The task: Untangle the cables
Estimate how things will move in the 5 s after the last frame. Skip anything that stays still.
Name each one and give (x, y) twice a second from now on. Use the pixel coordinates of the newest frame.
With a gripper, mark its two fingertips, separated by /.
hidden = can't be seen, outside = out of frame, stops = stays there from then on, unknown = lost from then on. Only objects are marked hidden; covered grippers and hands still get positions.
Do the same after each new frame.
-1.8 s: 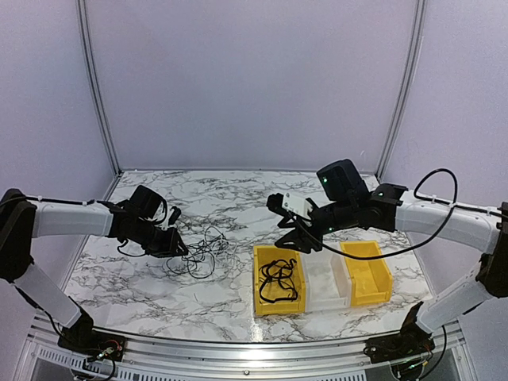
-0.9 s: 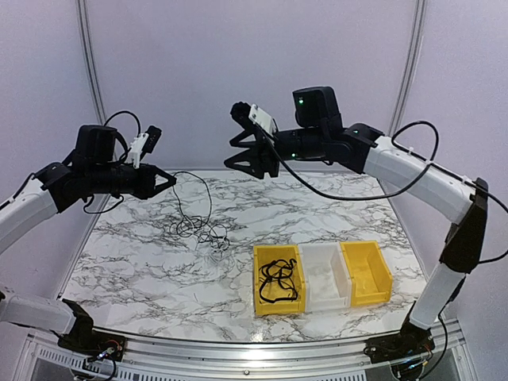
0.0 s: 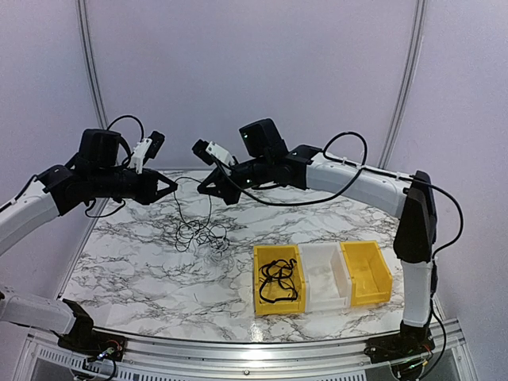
medium black cable: (193, 220) (189, 213) (194, 191) (225, 140) (240, 93) (295, 94) (327, 129) (359, 165) (339, 196) (328, 194) (301, 208)
short thin black cable: (197, 236) (191, 245) (205, 232) (189, 248) stops
robot's left gripper: (176, 187)/(176, 187) (184, 208)/(198, 209) (202, 203)/(208, 202) (186, 203)/(197, 203) (155, 231)/(171, 232) (155, 231)/(172, 232) (160, 205)/(180, 204) (165, 191)/(185, 188) (165, 199)/(185, 196) (162, 203)/(182, 201) (158, 207)/(178, 205)
robot's right gripper: (200, 191)/(200, 190) (191, 175)/(191, 175) (191, 146)/(191, 146) (265, 61)/(265, 61) (279, 37)/(279, 37) (326, 13)/(326, 13) (350, 69)/(350, 69) (368, 90)/(368, 90) (357, 161)/(357, 161) (353, 120)/(353, 120) (322, 133)/(322, 132)

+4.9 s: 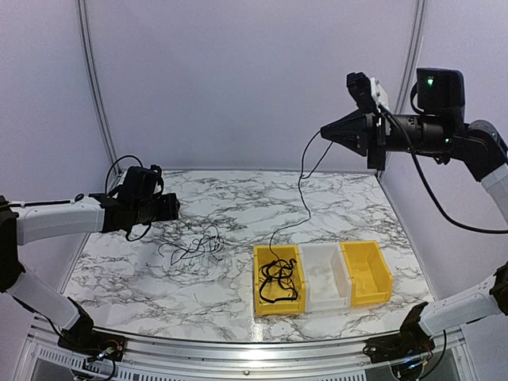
medium black cable: (302, 202) (292, 255) (284, 264) (268, 273) (276, 267) (283, 267) (284, 274) (286, 274) (286, 272) (285, 271) (282, 271)
robot's left gripper: (158, 207)/(178, 205) (150, 212)/(170, 210) (141, 225)/(161, 222) (130, 223)/(151, 219) (127, 227)/(148, 223) (125, 230)/(145, 223) (124, 235)/(143, 228) (122, 244)/(141, 236) (123, 245)/(142, 238) (128, 241)/(147, 233) (129, 238)/(148, 231)
robot's right gripper: (322, 133)/(322, 132) (303, 214)/(303, 213) (282, 237)/(282, 237) (239, 241)/(239, 241) (259, 235)/(259, 235) (281, 238)/(281, 238) (272, 261)/(272, 261) (270, 267)/(269, 257) (305, 262)/(303, 247) (313, 264)/(314, 253) (310, 258)/(310, 258)

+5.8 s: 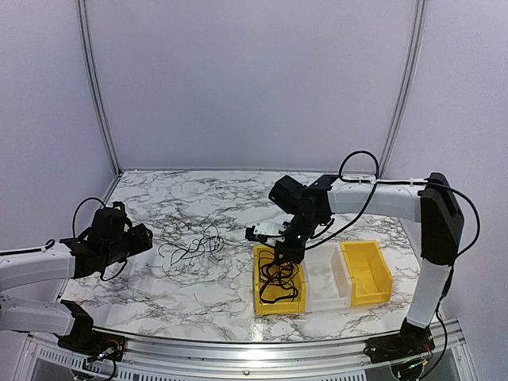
short thin black cable: (187, 250) (187, 250) (187, 250) (187, 250) (187, 250) (187, 245) (193, 197) (208, 140) (210, 143) (210, 147) (216, 152)
long thin black cable: (206, 243) (206, 243) (206, 243) (206, 243) (206, 243) (206, 243) (212, 228) (227, 230) (235, 247) stops
thin white cable: (206, 256) (206, 256) (206, 256) (206, 256) (206, 256) (206, 255) (208, 240) (218, 233) (227, 243) stops
robot's left gripper: (132, 240)/(151, 233) (133, 240)/(152, 232) (128, 220)/(154, 210) (113, 195)/(143, 188) (152, 235)/(166, 236) (168, 245)/(168, 245) (186, 134)/(186, 134) (192, 99)/(192, 99) (193, 110)/(193, 110) (193, 121)/(193, 121) (190, 119)/(193, 120)
robot's right gripper: (277, 263)/(277, 263) (274, 264)/(274, 264) (275, 265)/(276, 259) (287, 238)/(288, 225) (298, 210)/(302, 196) (298, 211)/(301, 197) (285, 160)/(289, 146) (208, 136)/(216, 121) (201, 136)/(210, 128) (209, 124)/(215, 118) (211, 130)/(212, 130)

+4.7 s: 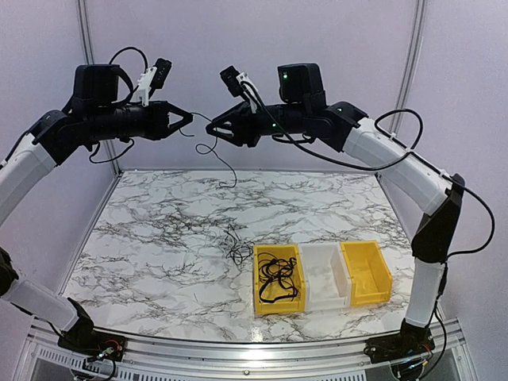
short thin black cable: (210, 147) (222, 157) (299, 190) (325, 252) (325, 262) (329, 268) (326, 276) stops
robot's left gripper: (191, 118)/(191, 118) (181, 132)/(197, 133) (168, 156)/(188, 158) (178, 164)/(198, 166) (179, 163)/(199, 164) (176, 169)/(197, 169) (174, 170)/(195, 169) (169, 178)/(191, 178) (174, 219)/(193, 215) (158, 217)/(177, 209) (153, 217)/(172, 208)
robot's right gripper: (208, 130)/(214, 124) (226, 140)/(226, 140) (302, 175)/(303, 175) (328, 233)/(328, 233) (328, 250)/(328, 250) (339, 252)/(339, 252) (330, 260)/(330, 260) (327, 237)/(326, 224) (280, 208)/(284, 197) (231, 231)/(237, 221) (234, 235)/(234, 234)

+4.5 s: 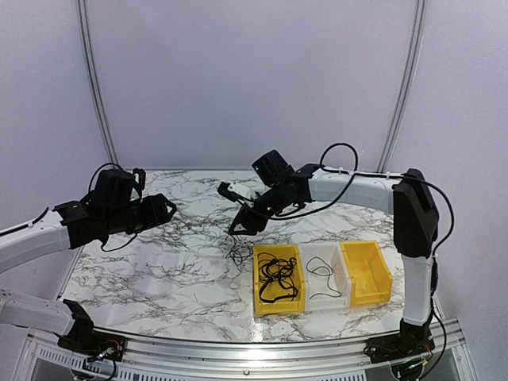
long thin black cable: (237, 248) (237, 248) (228, 235) (223, 227) (225, 208) (231, 140) (258, 123) (265, 142) (252, 199) (240, 245) (240, 246)
thin white cable: (228, 244) (228, 244) (221, 244) (216, 244) (219, 241) (214, 235) (220, 226) (222, 229) (211, 254) (202, 264) (202, 264)
robot's left gripper: (156, 216)/(176, 208) (153, 217)/(172, 208) (165, 220)/(185, 213) (191, 213)/(209, 208) (209, 224)/(227, 220) (203, 238)/(221, 234) (202, 239)/(218, 237) (180, 243)/(192, 242) (148, 246)/(160, 244) (148, 244)/(166, 242) (144, 248)/(164, 244)
robot's right gripper: (231, 232)/(237, 223) (234, 234)/(234, 234) (221, 212)/(221, 212) (218, 204)/(218, 204) (215, 184)/(215, 184) (256, 52)/(256, 52) (313, 17)/(313, 17) (327, 24)/(327, 24) (316, 121)/(316, 121) (301, 189)/(306, 183) (246, 241)/(243, 230)

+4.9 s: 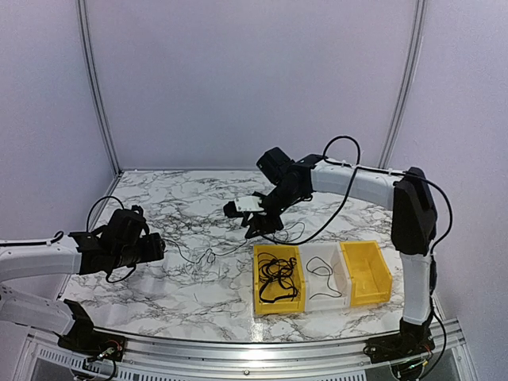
long thin black cable: (240, 246) (240, 246) (232, 211) (227, 179) (216, 145) (269, 57) (245, 97) (262, 134) (301, 171) (330, 214) (331, 234)
thin white cable: (202, 264) (202, 264) (198, 249) (192, 243) (177, 248) (171, 256) stops
robot's left gripper: (144, 248)/(164, 244) (144, 247)/(163, 242) (134, 250)/(135, 250) (127, 254)/(127, 254) (119, 264)/(134, 255) (119, 274)/(136, 266) (123, 266)/(140, 258) (136, 238)/(155, 230) (148, 234)/(167, 227) (153, 230)/(172, 223) (153, 230)/(172, 224)
robot's right gripper: (247, 237)/(244, 226) (236, 249)/(234, 245) (241, 190)/(241, 190) (266, 154)/(266, 154) (244, 121)/(244, 121) outside (255, 49)/(255, 49) (287, 55)/(287, 55) (338, 85)/(338, 85) (338, 153)/(339, 153) (350, 194)/(350, 194)

